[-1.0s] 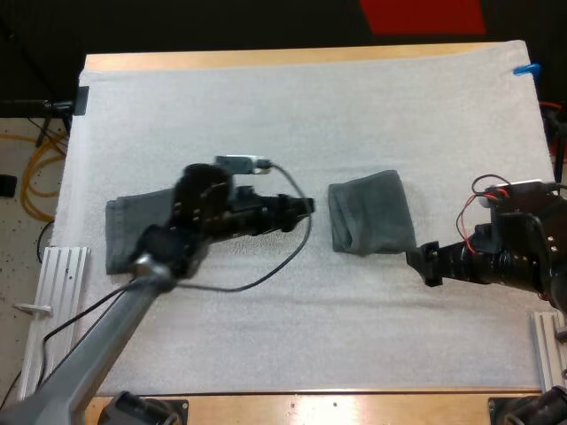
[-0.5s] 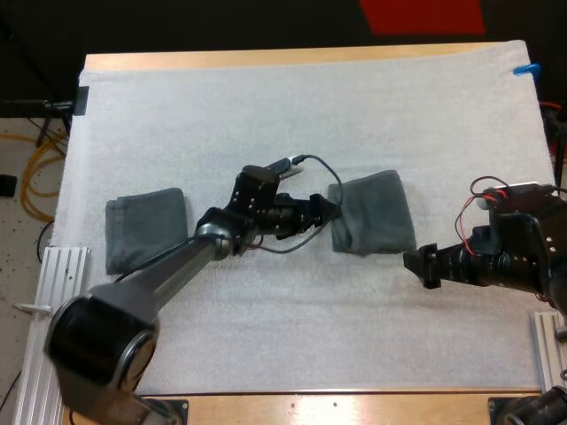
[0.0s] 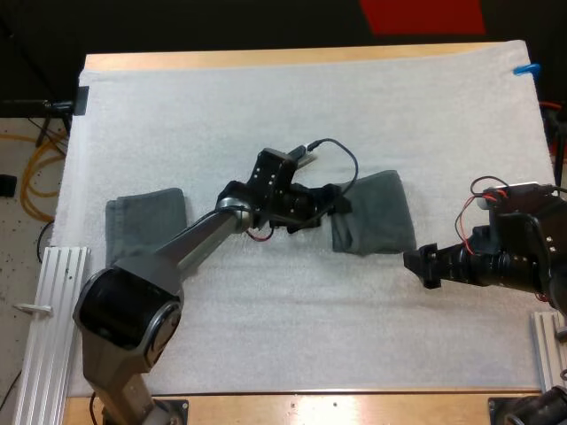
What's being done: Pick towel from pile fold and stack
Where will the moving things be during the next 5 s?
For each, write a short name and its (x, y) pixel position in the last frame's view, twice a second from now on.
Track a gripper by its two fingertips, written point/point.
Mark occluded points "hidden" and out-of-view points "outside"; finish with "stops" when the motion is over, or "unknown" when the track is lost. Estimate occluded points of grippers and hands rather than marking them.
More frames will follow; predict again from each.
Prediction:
folded dark gray towel: (371, 214) (375, 215) (286, 213) (197, 211) (151, 216) (137, 226) (134, 232) stops
robot's left gripper: (335, 221)/(364, 202) (364, 226)/(390, 211) (319, 197)/(320, 197) (180, 196)/(181, 196) (135, 205)/(136, 205) (97, 207)/(124, 204) (88, 185)/(119, 184) (129, 174)/(161, 177) (114, 191)/(148, 195) (61, 313)/(100, 313) (77, 372)/(113, 373)
robot's right gripper: (410, 263)/(465, 233) (409, 264)/(465, 233) (409, 263)/(465, 233) (405, 254)/(461, 222) (403, 256)/(457, 224) (399, 259)/(452, 227) (382, 249)/(428, 212) (384, 199)/(434, 162) (501, 194)/outside (545, 304)/outside (536, 341)/outside

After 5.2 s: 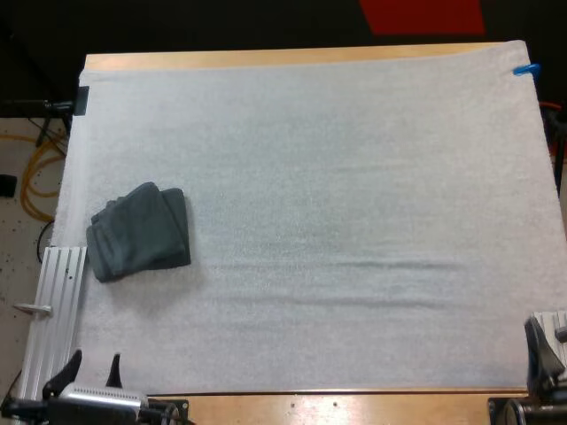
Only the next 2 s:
robot's left gripper: (76, 359)/(113, 360) (108, 299)/(140, 300) (110, 297)/(141, 296) stops
robot's right gripper: (527, 323)/outside (500, 300)/outside (497, 304)/outside stops

